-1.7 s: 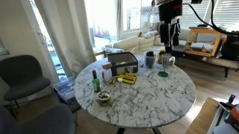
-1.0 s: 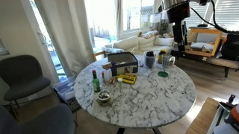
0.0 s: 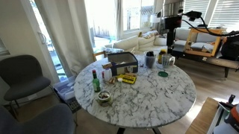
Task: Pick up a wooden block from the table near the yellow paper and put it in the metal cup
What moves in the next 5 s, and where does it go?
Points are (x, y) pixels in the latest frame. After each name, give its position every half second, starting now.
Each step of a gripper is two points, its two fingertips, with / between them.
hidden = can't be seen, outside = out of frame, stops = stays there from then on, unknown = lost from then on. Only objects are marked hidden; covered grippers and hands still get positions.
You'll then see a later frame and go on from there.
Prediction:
gripper: (171, 49)/(170, 53) (171, 51)/(171, 55) (153, 46)/(149, 50) (151, 50)/(148, 53) (151, 55)/(147, 57) (152, 63)/(148, 65) (149, 63)/(146, 66) (148, 68)/(144, 71) (142, 63)/(137, 67) (140, 69)/(135, 71) (137, 72)/(133, 75)

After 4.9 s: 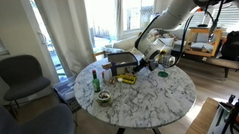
wooden block: (131, 74) (131, 74) (132, 74) (133, 71) (136, 68) (141, 62) (143, 55) (152, 41) (157, 33) (160, 36) (164, 41)
gripper: (138, 71)/(133, 74) (137, 74)/(134, 77) (135, 75)/(134, 76) (134, 75)/(133, 76) (143, 64)/(142, 66) (145, 63)/(143, 64) (147, 56)/(145, 57) (157, 42)/(155, 43) (161, 32)/(158, 33) (165, 40)/(163, 40) (170, 44)/(167, 44)

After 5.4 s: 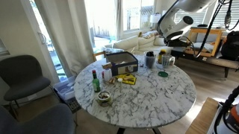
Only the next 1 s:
wooden block: (164, 42) (167, 51) (166, 52)
gripper: (169, 45)/(167, 45) (171, 52)/(169, 52) (173, 52)/(166, 51)

